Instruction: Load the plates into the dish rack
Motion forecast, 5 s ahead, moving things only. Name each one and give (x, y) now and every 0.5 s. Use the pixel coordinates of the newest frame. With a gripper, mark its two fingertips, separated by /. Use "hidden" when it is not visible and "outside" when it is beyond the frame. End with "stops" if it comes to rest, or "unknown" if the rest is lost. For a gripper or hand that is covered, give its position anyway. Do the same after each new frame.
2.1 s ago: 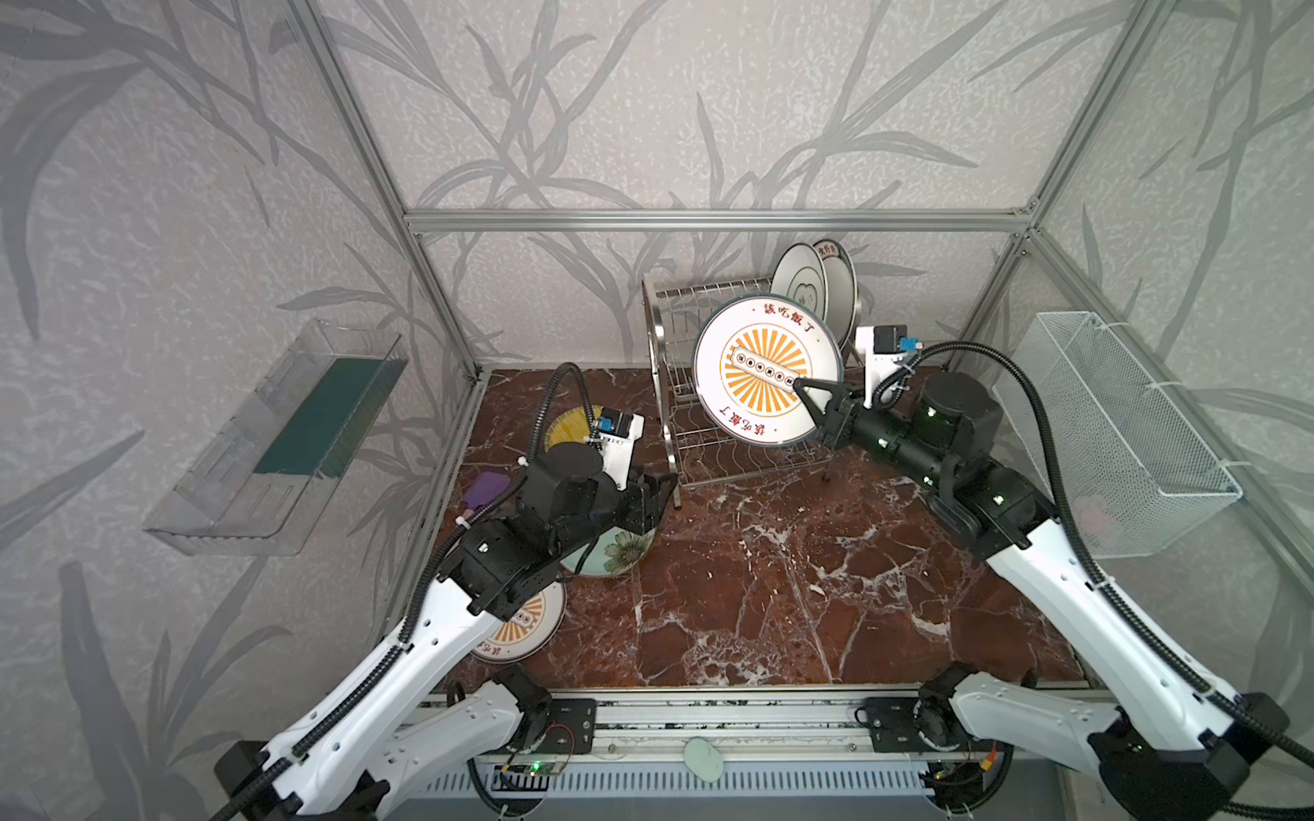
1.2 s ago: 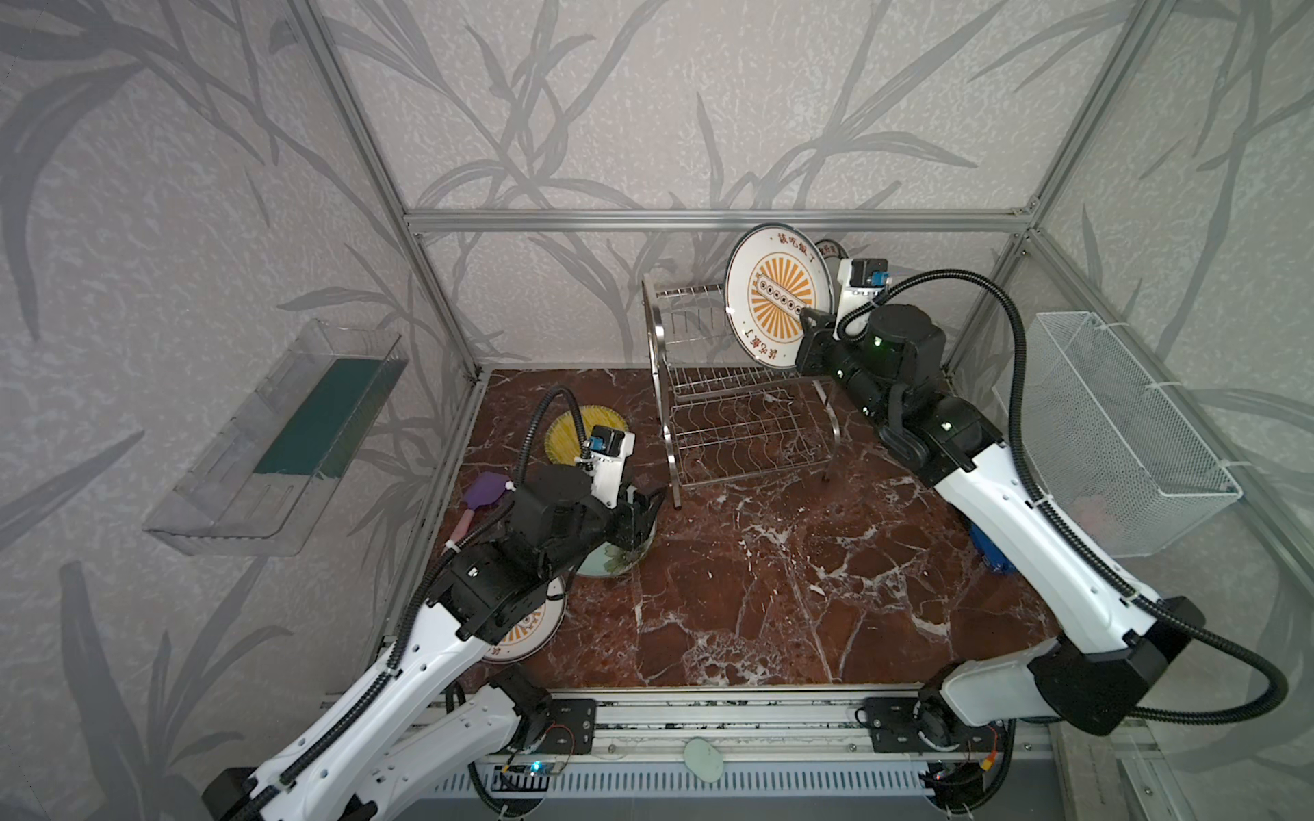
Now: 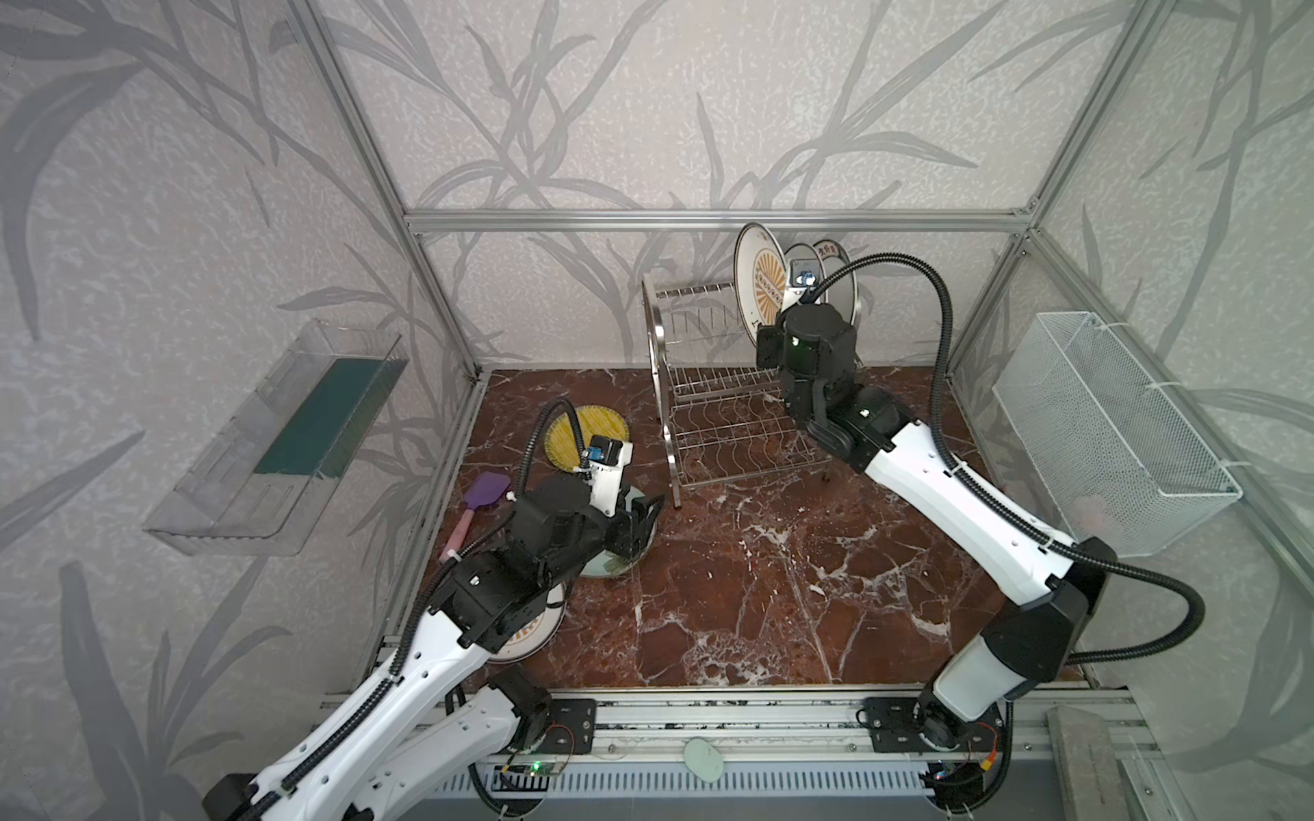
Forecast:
white plate with orange sunburst: (762, 287) (760, 289) (765, 291) (764, 301) (765, 304) (767, 304) (768, 305) (773, 306) (780, 306) stops
robot's right gripper: (786, 304)/(792, 304) (783, 309)/(789, 308) (789, 300)/(795, 300) (789, 313)/(795, 313) (789, 316)/(795, 316) (791, 314)/(797, 314) (782, 316)/(794, 315) (777, 314)/(798, 313) (768, 313)/(805, 311) (773, 302)/(819, 299) (787, 295)/(842, 289)

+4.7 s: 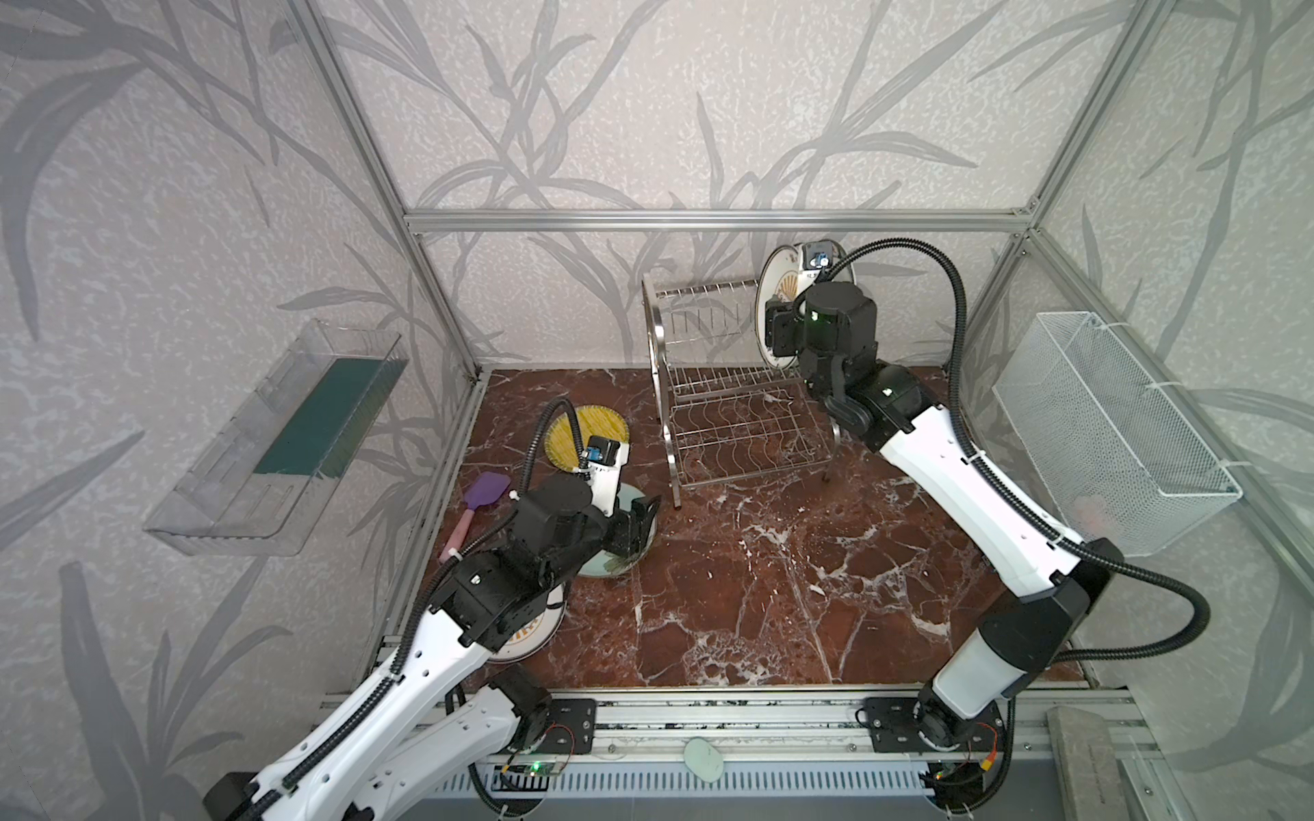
robot's left gripper: (624, 486)/(660, 499) (600, 476)/(638, 483) (598, 459)/(638, 465) (591, 463)/(631, 467) (584, 494)/(620, 491) (574, 522)/(607, 512) stops
robot's right gripper: (776, 297)/(826, 293) (804, 298)/(862, 292) (829, 339)/(883, 332) (817, 394)/(865, 386) (800, 453)/(839, 447) (772, 491)/(805, 488) (706, 537)/(735, 540) (663, 540)/(688, 547) (641, 531)/(661, 539) (640, 533)/(652, 539) (635, 532)/(645, 536)

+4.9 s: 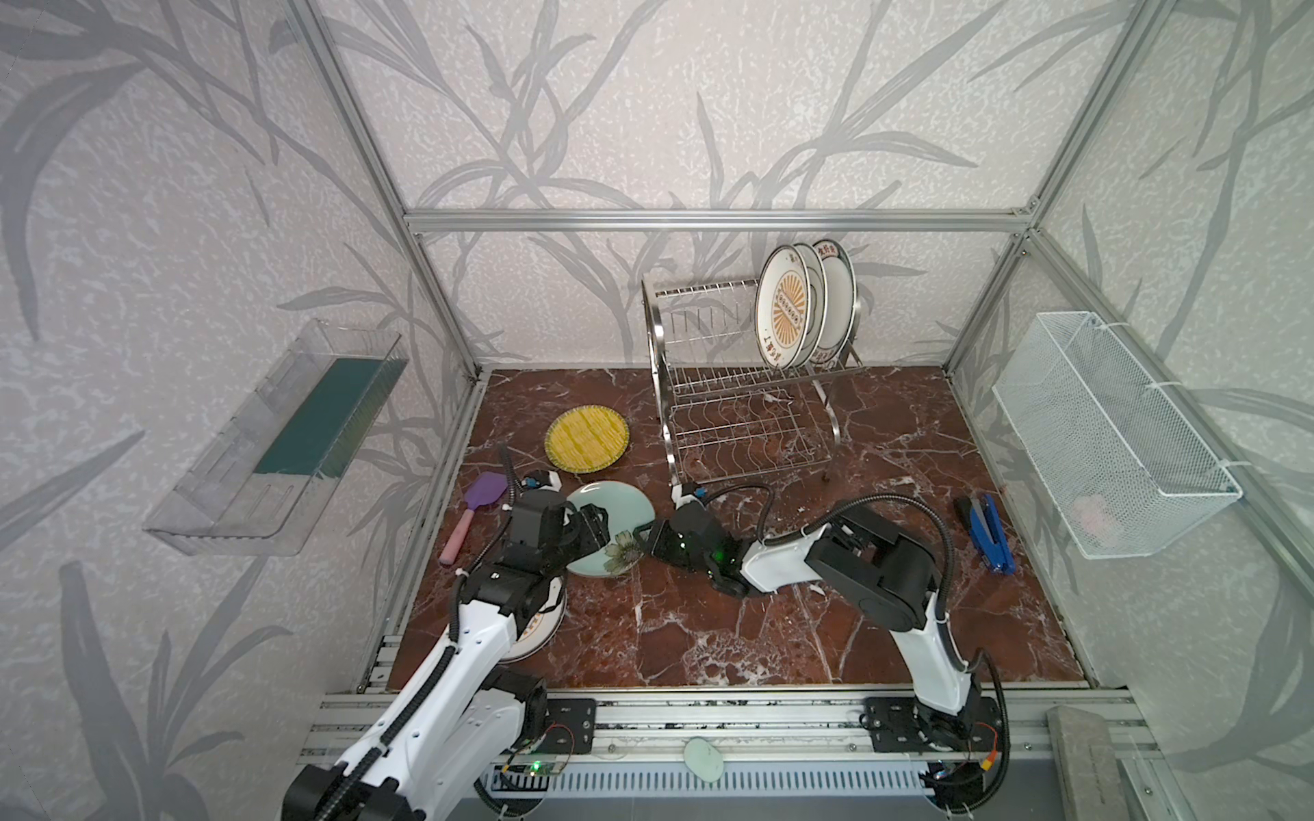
mint green plate with flower: (608, 527) (606, 530) (606, 532) (609, 534) (614, 537) (622, 542) (645, 526) (703, 502) (721, 496) (712, 504) (708, 500)
robot's left gripper: (574, 526)/(603, 513) (574, 527)/(603, 513) (574, 527)/(603, 513) (572, 525)/(602, 511) (569, 522)/(599, 508) (564, 523)/(595, 509) (568, 519)/(598, 506) (599, 506)/(626, 498) (649, 517)/(672, 512) (659, 514)/(674, 510) (665, 508)/(671, 506)
robot's right gripper: (635, 531)/(645, 536) (638, 533)/(644, 536) (641, 534)/(644, 536) (647, 536)/(649, 537) (654, 537)/(656, 538) (665, 538)/(667, 539) (677, 519)/(680, 519) (748, 503)/(750, 504) (769, 499)/(771, 500) (757, 502)/(759, 503) (754, 500)/(756, 501)

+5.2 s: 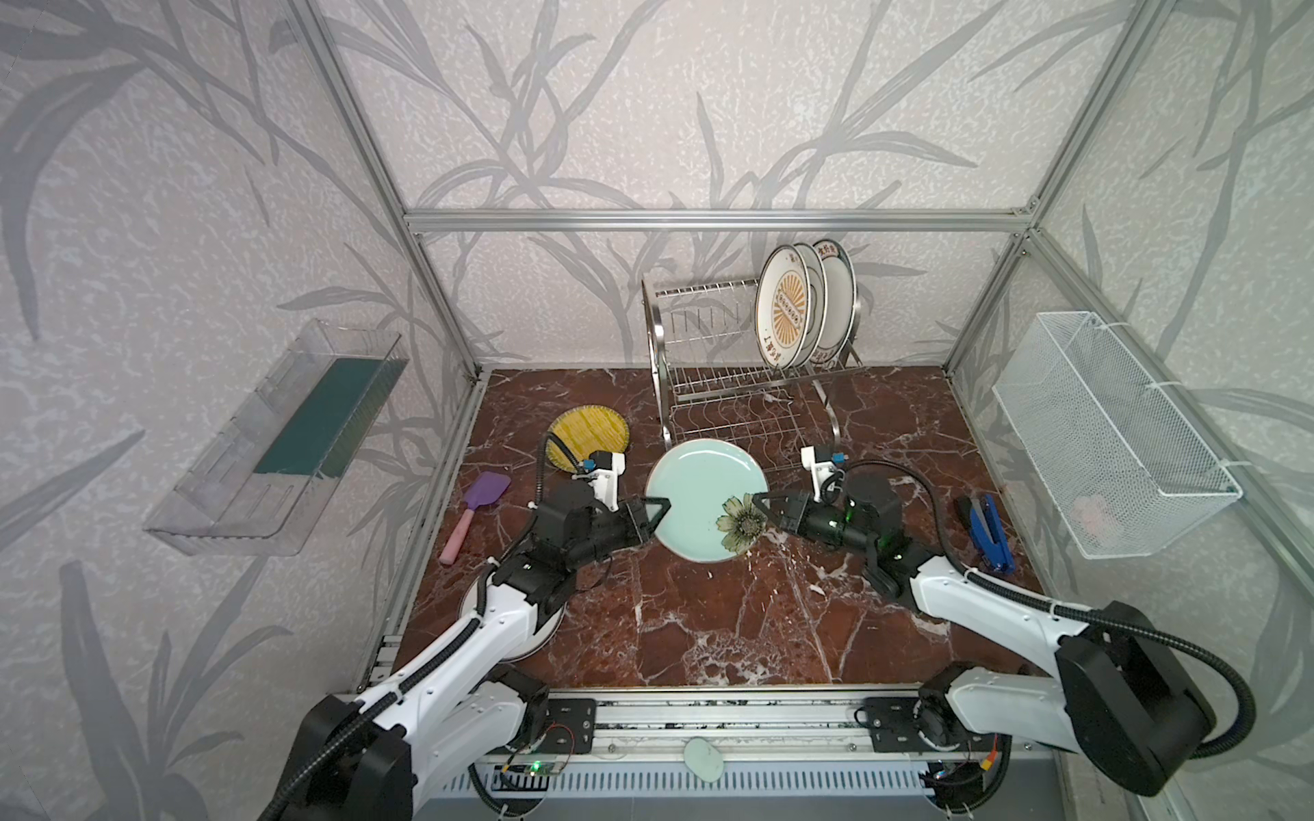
mint green plate with flower: (706, 499) (705, 497) (703, 498) (701, 498) (699, 497) (700, 498) (704, 502) (710, 487) (721, 443) (725, 397) (737, 354)
robot's left gripper: (667, 506)/(669, 505) (667, 505)/(668, 505) (662, 503)/(662, 502) (662, 503)/(663, 502) (659, 502)/(660, 502) (656, 503)/(657, 502) (652, 511)/(668, 508) (640, 502)/(661, 503) (624, 502)/(648, 505) (606, 506)/(632, 507) (602, 505)/(628, 506)
robot's right gripper: (753, 499)/(755, 500) (753, 498)/(755, 500) (742, 494)/(746, 497) (731, 499)/(735, 502) (727, 496)/(730, 498) (727, 497)/(729, 499) (727, 503)/(730, 504) (740, 494)/(744, 494) (755, 447)/(758, 447) (765, 390)/(768, 390) (774, 338)/(779, 338)

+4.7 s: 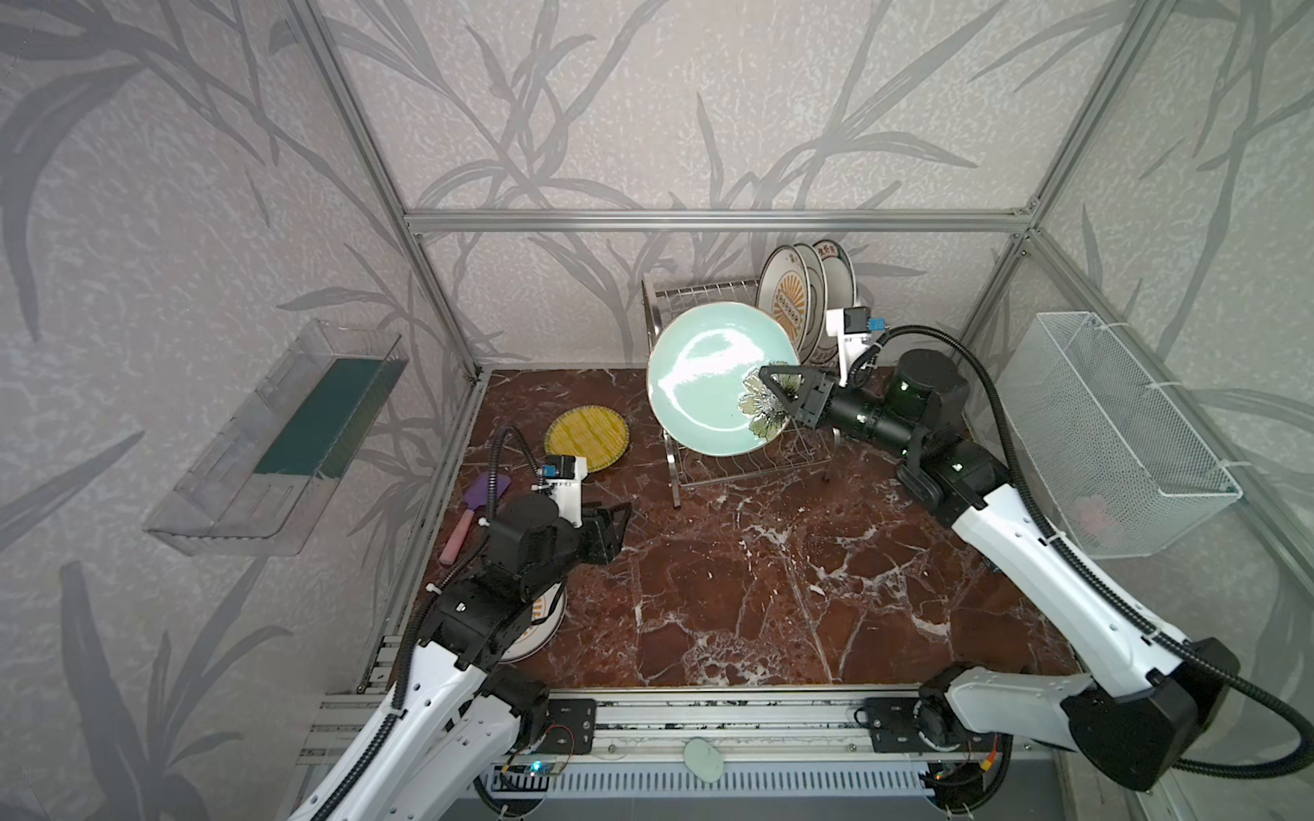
mint green plate with flower: (723, 378) (747, 338) (768, 308) (735, 311) (740, 295) (734, 298) (731, 304) (735, 305) (739, 306) stops
robot's right gripper: (761, 371)/(765, 370) (788, 320)/(794, 319) (799, 305)/(807, 305) (762, 307)/(772, 305) (764, 292)/(775, 290) (757, 295)/(767, 293) (752, 303)/(762, 301) (760, 301)/(770, 300) stops

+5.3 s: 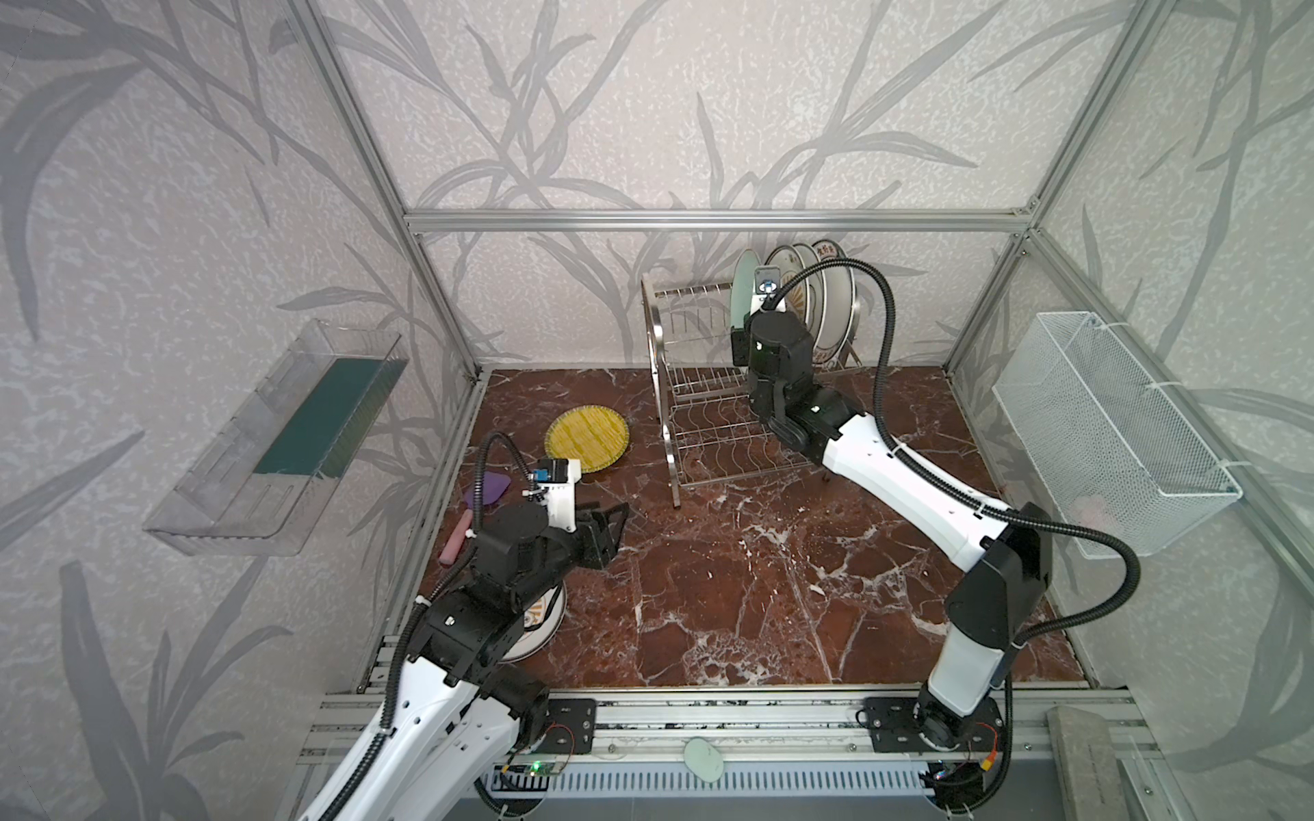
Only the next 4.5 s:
robot's left gripper: (603, 505)/(628, 507) (605, 506)/(631, 508) (602, 506)/(632, 507) (601, 507)/(631, 507) (598, 501)/(627, 499) (595, 503)/(623, 497) (579, 500)/(605, 488) (570, 494)/(591, 477) (569, 481)/(586, 461) (571, 479)/(584, 460)
robot's right gripper: (759, 305)/(774, 304) (748, 297)/(784, 295) (748, 280)/(796, 276) (791, 282)/(845, 277) (802, 404)/(845, 395) (789, 496)/(821, 490) (777, 507)/(806, 502) (779, 510)/(807, 504) (787, 516)/(816, 510) (793, 517)/(823, 512)

